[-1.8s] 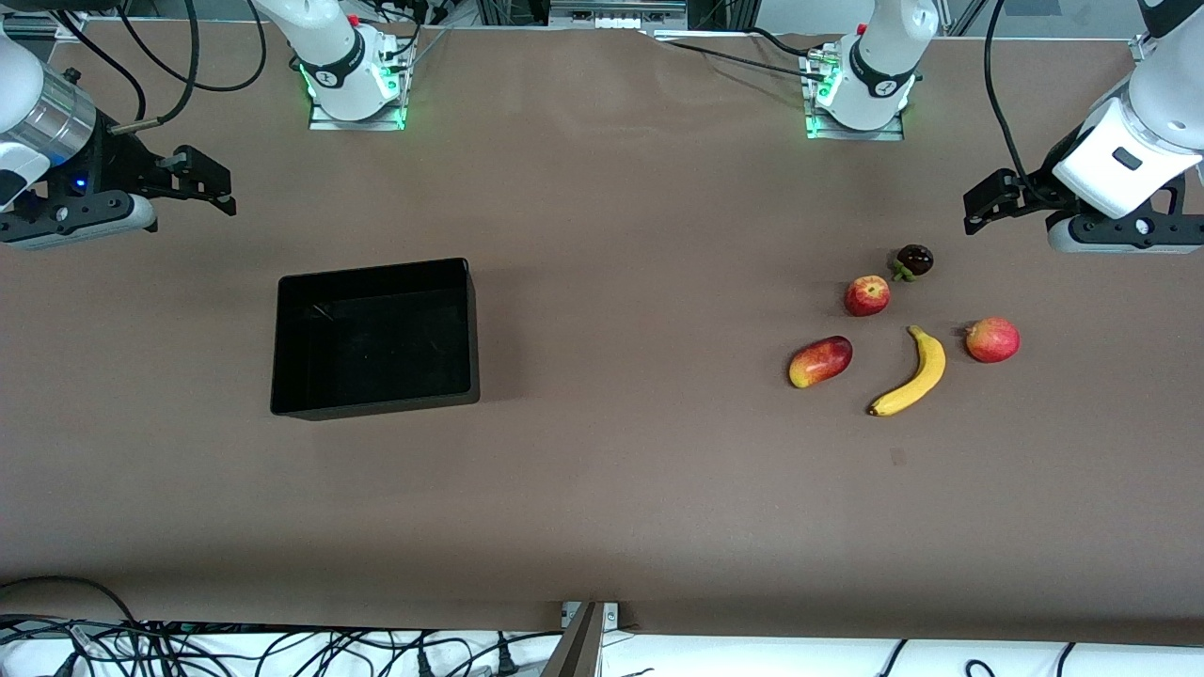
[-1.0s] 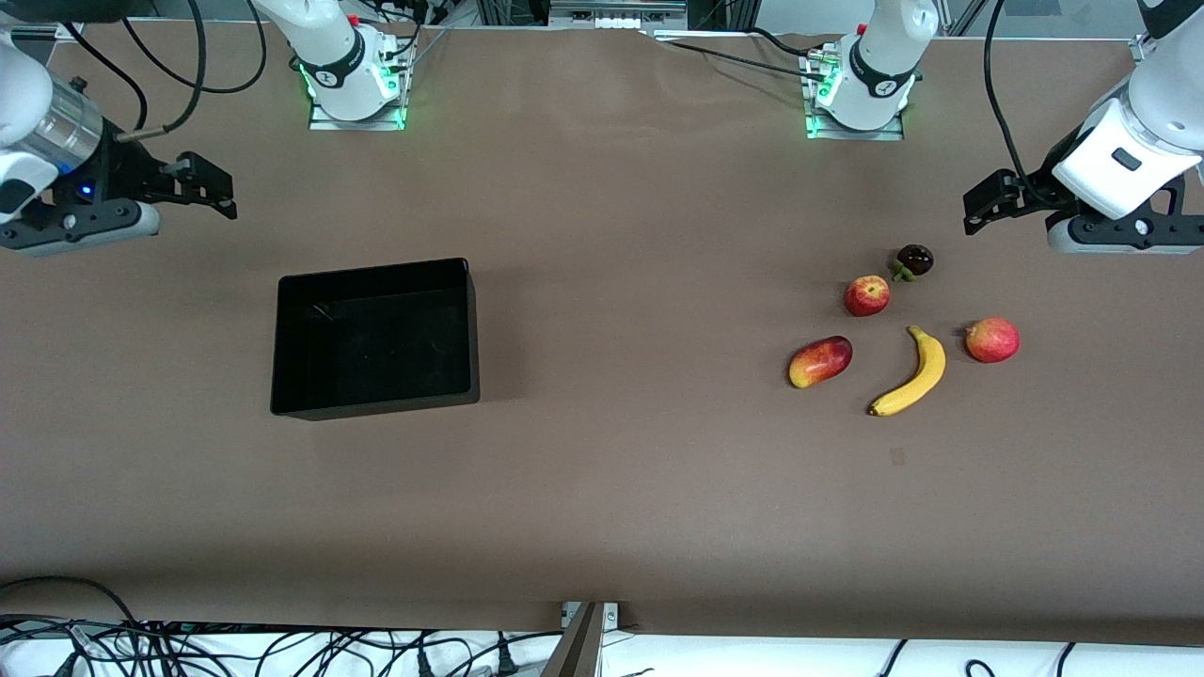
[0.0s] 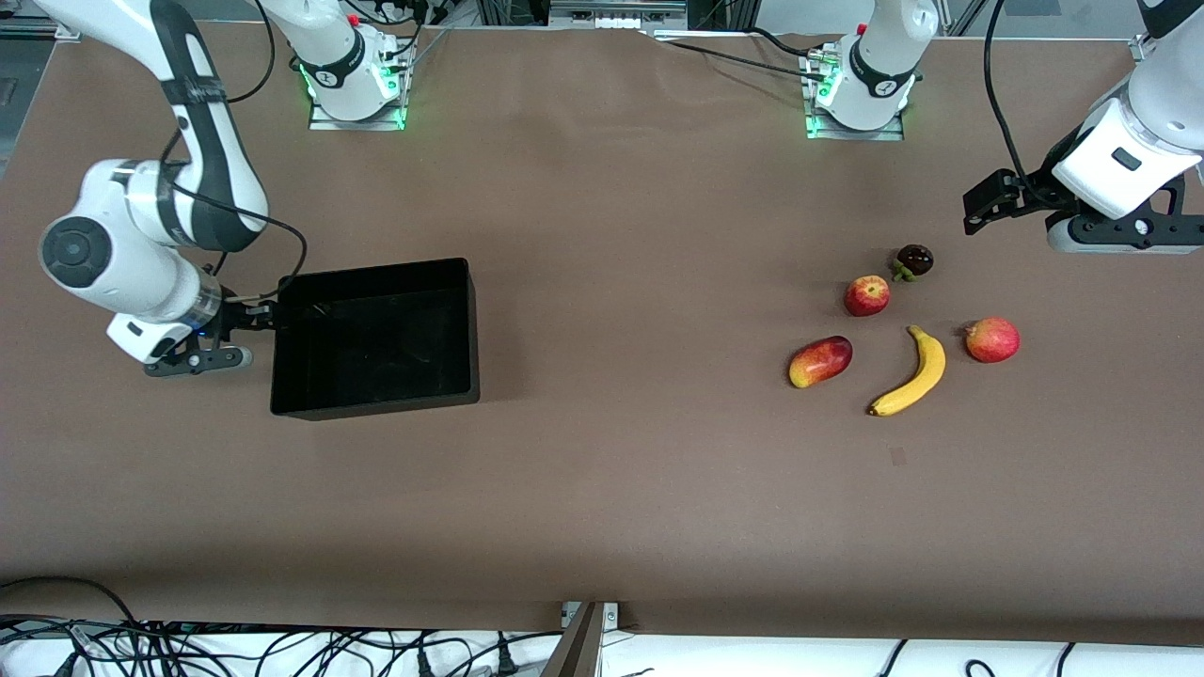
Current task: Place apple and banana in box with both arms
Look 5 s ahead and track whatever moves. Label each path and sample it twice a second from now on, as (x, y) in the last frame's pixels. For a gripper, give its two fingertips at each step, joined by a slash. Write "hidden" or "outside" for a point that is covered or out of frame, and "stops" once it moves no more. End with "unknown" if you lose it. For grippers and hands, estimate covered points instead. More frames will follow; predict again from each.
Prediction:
black box: (374, 338) (374, 338) (377, 341) (434, 350) (560, 334) (663, 312) (678, 306) stops
robot's left gripper: (969, 228)/(1044, 229) (969, 228)/(1044, 229) (969, 228)/(1043, 229) (966, 223)/(1041, 224) (942, 226)/(1011, 225) (894, 273)/(952, 274) (860, 285)/(912, 292) (843, 294)/(889, 301) (858, 292)/(894, 298) (797, 272)/(837, 279) (699, 280)/(735, 282)
robot's right gripper: (234, 335)/(289, 328) (261, 334)/(305, 329) (289, 333)/(294, 333) (319, 347)/(322, 347) (476, 314)/(479, 314) (566, 297)/(568, 297) (584, 293)/(586, 293) (584, 294)/(586, 294) (580, 296)/(590, 296) (527, 325)/(577, 328) (389, 313)/(452, 319)

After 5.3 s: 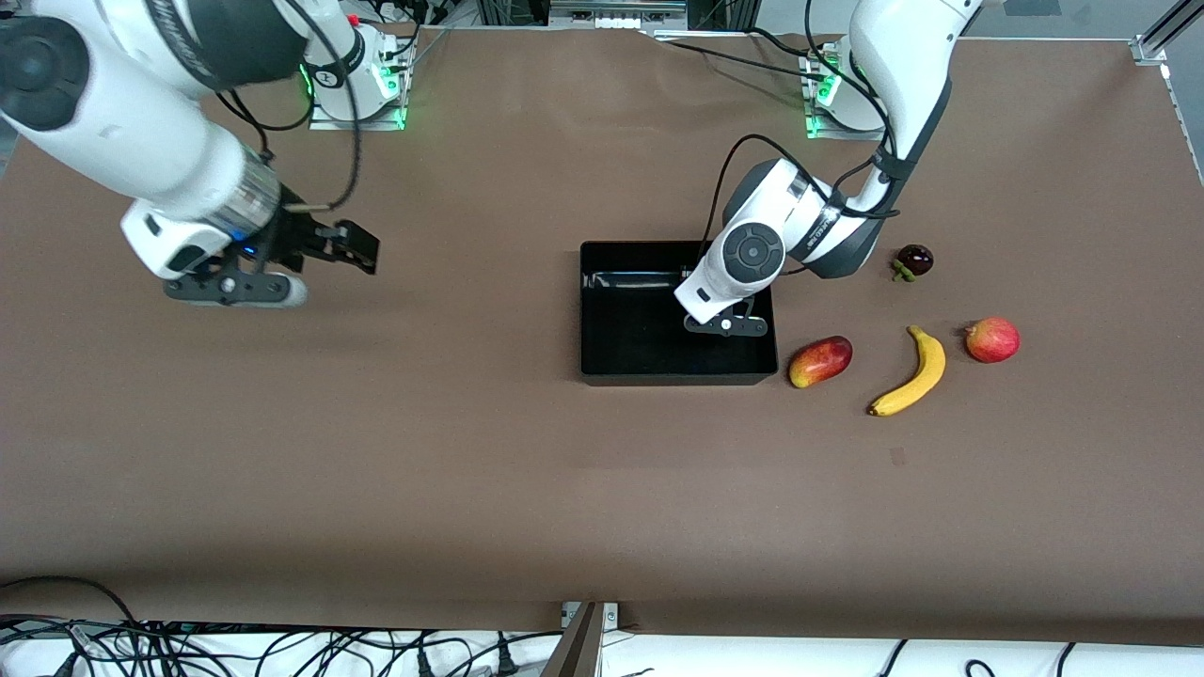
yellow banana: (914, 374) (914, 374) (914, 374) (914, 374) (915, 374) (918, 373) (895, 359) (774, 306) (649, 293) (649, 303) (649, 312)
robot's left gripper: (699, 282)/(733, 284) (690, 289)/(736, 290) (783, 298)/(842, 300) (889, 351)/(940, 376) (901, 379)/(940, 413) (913, 384)/(929, 399) (910, 371)/(925, 385) (758, 311)/(776, 319) (649, 309)/(668, 311) (650, 316)/(668, 318) (645, 319)/(684, 323)
robot's right gripper: (306, 266)/(372, 268) (178, 241)/(245, 234) (156, 227)/(227, 218) (153, 227)/(225, 218) (155, 234)/(228, 224) (144, 240)/(219, 231) stops

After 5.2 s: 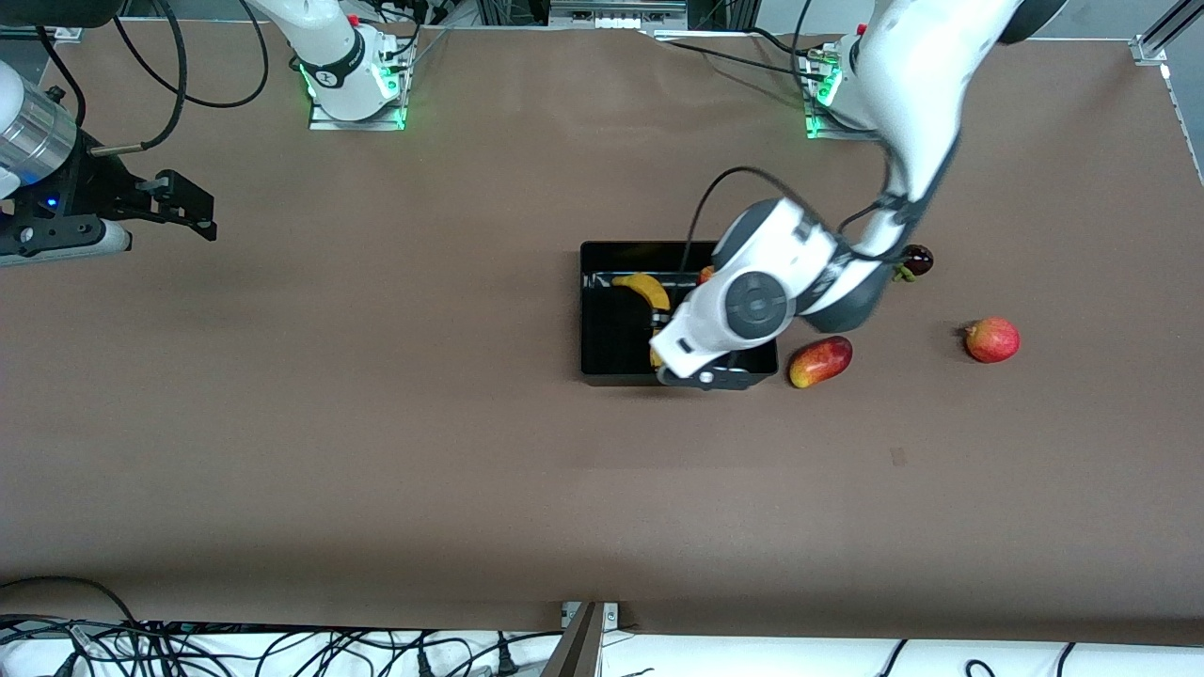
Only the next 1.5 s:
robot's left gripper: (659, 322)/(711, 326) (817, 297)/(883, 301) (971, 273)/(1048, 277) (991, 228)/(1069, 231)

